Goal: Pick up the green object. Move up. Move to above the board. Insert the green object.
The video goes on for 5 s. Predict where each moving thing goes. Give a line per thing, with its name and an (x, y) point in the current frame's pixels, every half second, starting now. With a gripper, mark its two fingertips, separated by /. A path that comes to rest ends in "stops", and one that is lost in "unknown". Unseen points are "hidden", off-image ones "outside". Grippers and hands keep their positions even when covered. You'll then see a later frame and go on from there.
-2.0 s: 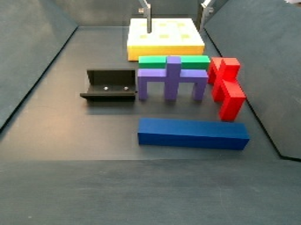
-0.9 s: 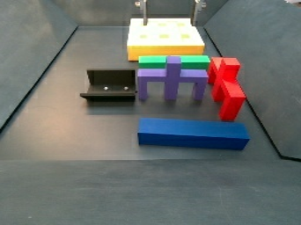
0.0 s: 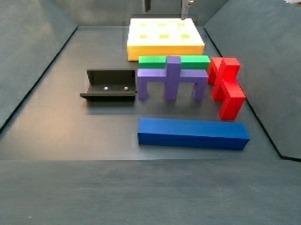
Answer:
gripper: (147, 10)/(181, 17) (152, 14)/(177, 23) (157, 22)/(171, 33) (167, 34)/(172, 47) (175, 47)/(178, 60) (176, 53)/(179, 68) (177, 57)/(180, 72) (176, 56)/(179, 71) (176, 54)/(179, 68) (177, 58)/(179, 65) (176, 58)/(178, 64)

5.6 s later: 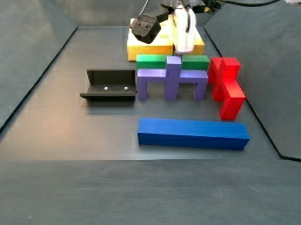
green rectangular bar: (172, 63) (173, 55) (178, 20) hidden hidden hidden hidden hidden hidden hidden hidden
gripper: (175, 56)/(177, 63) (175, 53)/(176, 59) (178, 23)/(181, 28) outside outside outside outside outside outside outside outside

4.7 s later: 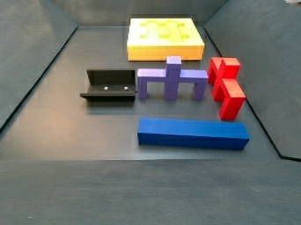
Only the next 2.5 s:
green rectangular bar: hidden hidden (176, 6) (173, 17) (175, 22) (176, 25)
gripper: outside outside outside (164, 10)/(176, 10) (167, 15)/(178, 15) (168, 19)/(179, 18)

